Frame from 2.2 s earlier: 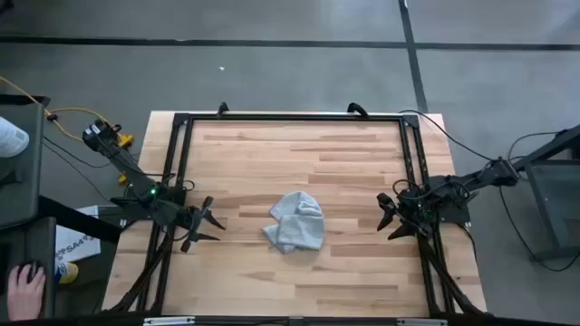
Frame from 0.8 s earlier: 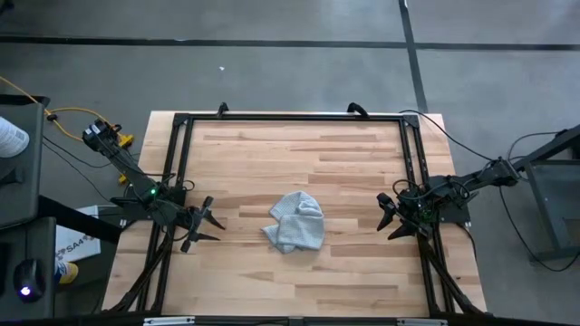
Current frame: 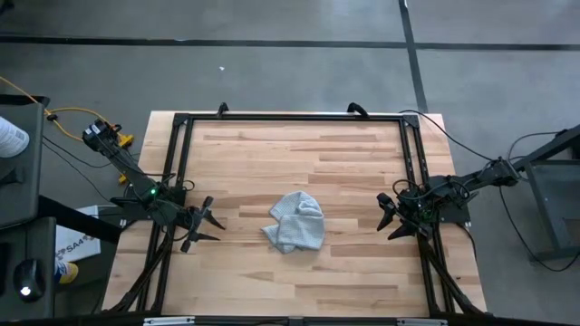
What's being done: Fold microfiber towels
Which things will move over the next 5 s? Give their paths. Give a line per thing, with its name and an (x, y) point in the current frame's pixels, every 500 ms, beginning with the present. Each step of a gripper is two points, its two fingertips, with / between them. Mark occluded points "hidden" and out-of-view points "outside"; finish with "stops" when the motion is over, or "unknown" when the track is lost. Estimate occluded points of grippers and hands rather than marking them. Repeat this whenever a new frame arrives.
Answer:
robot's left gripper: (224, 230)/(220, 240) (224, 230)/(220, 240) (224, 230)/(220, 240) (224, 230)/(220, 240) (224, 229)/(220, 239) (224, 229)/(220, 239) (228, 221)/(225, 231) (232, 218)/(230, 229) (256, 222)/(255, 233) (252, 231)/(249, 241) (250, 233)/(247, 244)
robot's right gripper: (387, 238)/(378, 231) (387, 238)/(378, 231) (387, 238)/(377, 230) (383, 232)/(374, 223) (383, 232)/(375, 223) (372, 212)/(367, 202) (368, 197)/(365, 188) (365, 193)/(363, 185) (340, 205)/(340, 194) (303, 234)/(304, 223) (301, 241)/(302, 231)

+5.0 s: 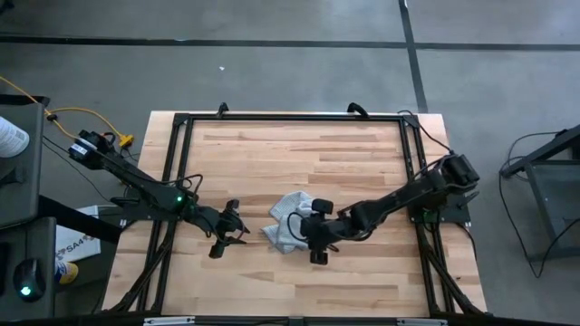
robot's right gripper: (301, 241)/(302, 231) (300, 246)/(300, 239) (298, 245)/(299, 236) (304, 245)/(305, 236) (301, 250)/(302, 241) (302, 253)/(303, 244) (302, 253)/(303, 245) (301, 251)/(302, 243) (300, 249)/(300, 247) (297, 244)/(297, 244) (309, 243)/(309, 242)

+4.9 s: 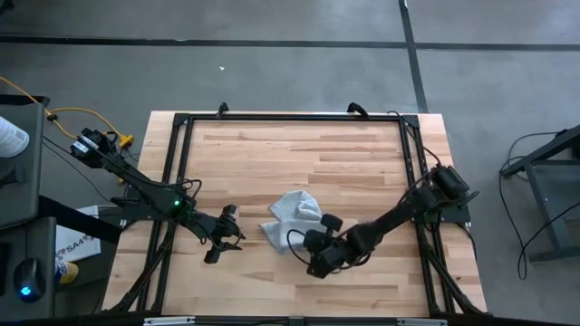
robot's left gripper: (245, 239)/(242, 249) (246, 239)/(243, 249) (250, 237)/(247, 247) (257, 227)/(254, 237) (261, 218)/(258, 228) (261, 222)/(258, 232) (267, 223)/(264, 232) (265, 227)/(265, 228) stops
robot's right gripper: (307, 244)/(307, 244) (318, 238)/(318, 238) (330, 237)/(330, 237) (329, 240)/(329, 240) (326, 243)/(326, 243) (325, 244)/(325, 244) (322, 247)/(322, 247) (321, 247)/(321, 247) (328, 249)/(331, 246) (324, 263)/(327, 259) (315, 271)/(318, 267)

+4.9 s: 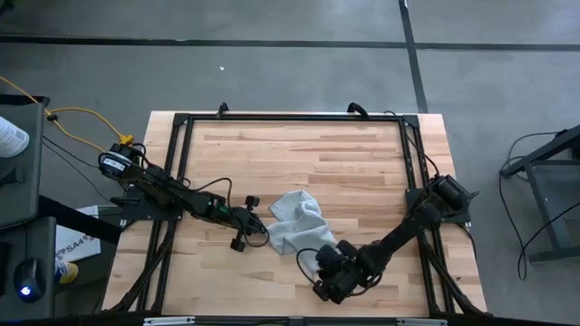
robot's right gripper: (317, 270)/(319, 266) (313, 270)/(315, 266) (311, 272)/(315, 263) (311, 274)/(316, 266) (312, 274)/(316, 268) (314, 281)/(316, 273) (313, 281)/(314, 275) (316, 284)/(316, 275) (314, 284)/(315, 276) (314, 278)/(314, 278) (311, 269)/(311, 269)

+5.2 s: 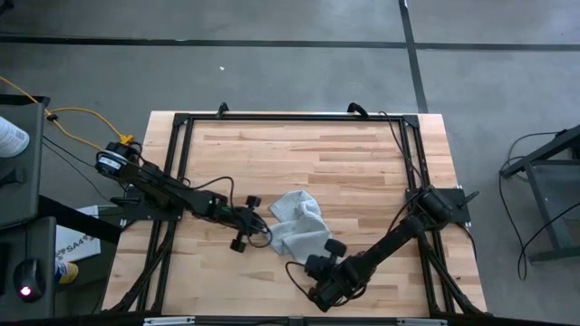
light blue microfiber towel: (301, 227) (299, 223) (295, 216) (291, 208) (292, 201) (296, 191) (299, 178) (299, 163) (301, 144) (304, 134) (306, 133)
robot's left gripper: (265, 230)/(265, 230) (267, 217)/(267, 218) (263, 204)/(263, 204) (257, 190)/(257, 190) (253, 177)/(253, 177) (247, 165)/(247, 165) (245, 162)/(245, 162) (243, 147)/(243, 147) (247, 125)/(247, 125) (246, 108)/(246, 108) (247, 103)/(247, 103)
robot's right gripper: (312, 265)/(313, 265) (323, 246)/(323, 246) (328, 227)/(328, 227) (329, 208)/(329, 208) (334, 190)/(334, 190) (340, 169)/(340, 169) (347, 148)/(347, 148) (350, 133)/(350, 133) (359, 110)/(359, 110) (365, 100)/(365, 100) (362, 107)/(362, 107)

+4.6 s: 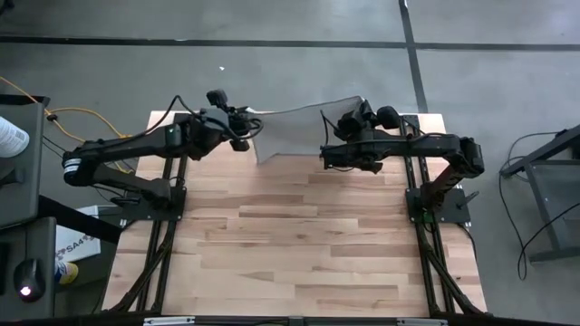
light blue microfiber towel: (304, 132) (306, 134) (304, 133) (294, 143) (285, 168) (279, 204) (279, 249) (282, 245) (282, 229) (283, 226) (283, 223)
robot's left gripper: (246, 105)/(246, 105) (247, 103)/(247, 103) (246, 103)/(246, 103) (244, 119)/(244, 119) (241, 149)/(241, 149) (230, 194)/(230, 194) (218, 250)/(218, 250) (222, 201)/(222, 201) (238, 185)/(238, 185) (240, 182)/(240, 182) (241, 174)/(241, 175)
robot's right gripper: (365, 100)/(365, 100) (364, 106)/(364, 106) (358, 105)/(358, 105) (342, 118)/(342, 118) (333, 141)/(333, 141) (332, 200)/(332, 200) (337, 251)/(337, 250) (338, 211)/(338, 211) (331, 202)/(331, 202) (328, 195)/(328, 195) (326, 184)/(327, 184)

